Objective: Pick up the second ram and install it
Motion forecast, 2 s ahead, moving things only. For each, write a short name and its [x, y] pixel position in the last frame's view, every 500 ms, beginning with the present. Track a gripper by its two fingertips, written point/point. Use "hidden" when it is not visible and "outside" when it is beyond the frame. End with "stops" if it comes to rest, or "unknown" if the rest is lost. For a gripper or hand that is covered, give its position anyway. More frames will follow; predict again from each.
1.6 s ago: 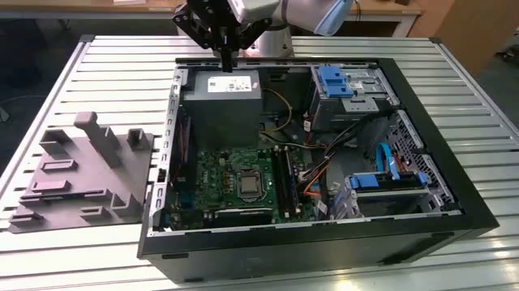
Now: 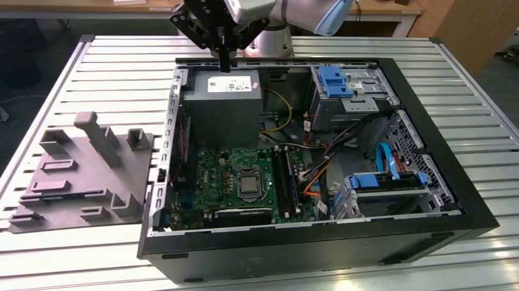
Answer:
gripper: [228, 76]/[228, 76] [223, 76]/[223, 76] [216, 76]/[216, 76] [208, 76]/[208, 76] [201, 76]/[201, 76]

